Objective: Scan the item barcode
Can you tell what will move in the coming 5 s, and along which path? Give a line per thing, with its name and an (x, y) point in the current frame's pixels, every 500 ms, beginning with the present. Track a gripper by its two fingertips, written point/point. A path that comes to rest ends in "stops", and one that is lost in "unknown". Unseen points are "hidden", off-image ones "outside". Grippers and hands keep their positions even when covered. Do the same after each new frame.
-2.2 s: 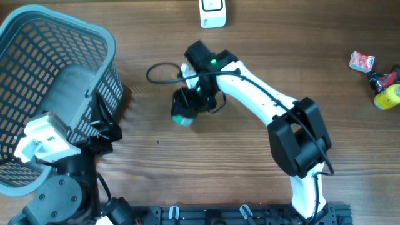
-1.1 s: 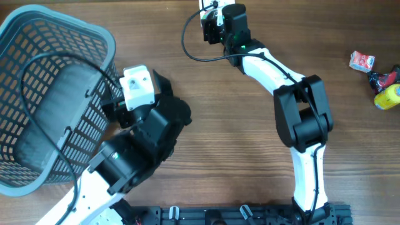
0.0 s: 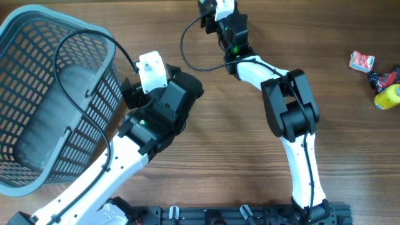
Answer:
green-labelled tin can: (210, 5) hidden hidden hidden hidden (349, 68) (345, 82) (347, 86) stops
robot's left gripper: (128, 78)/(163, 66) (128, 78)/(164, 65) (128, 78)/(164, 65) (128, 78)/(164, 65) (139, 78)/(174, 69) (160, 83)/(194, 78) (168, 86)/(202, 83) (156, 64)/(193, 62) (68, 75)/(119, 66) outside/(47, 115) outside/(52, 120)
robot's right gripper: (201, 2)/outside outside (207, 4)/outside outside (272, 31)/(294, 29) (331, 59)/(354, 66) (333, 78)/(359, 91) (339, 75)/(368, 86) (353, 50)/outside (340, 172)/outside (321, 151)/(375, 143)

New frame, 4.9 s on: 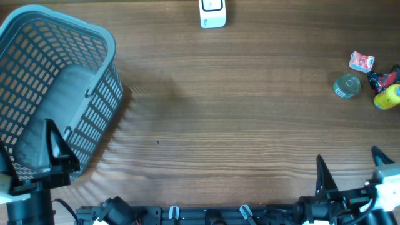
robot's left gripper: outside/(48, 120) (3, 135)/(56, 121) (3, 135)/(56, 121) (3, 134)/(56, 121) (3, 135)/(56, 121) (3, 135)/(56, 121) (3, 135)/(56, 121) (3, 135)/(56, 121) (25, 135)/(75, 124) (64, 117)/(102, 108) (86, 122)/(118, 113)
robot's right gripper: (319, 154)/(372, 145) (324, 148)/(378, 140) (322, 151)/(375, 144) (304, 134)/(360, 119) (272, 126)/(310, 107) (270, 124)/(304, 110) (276, 120)/(311, 111) stops

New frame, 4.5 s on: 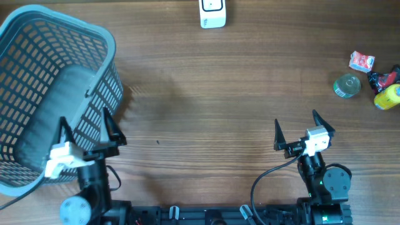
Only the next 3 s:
robot's left gripper: (64, 117)/(102, 108) (86, 122)/(118, 113) (90, 124)/(123, 116) stops

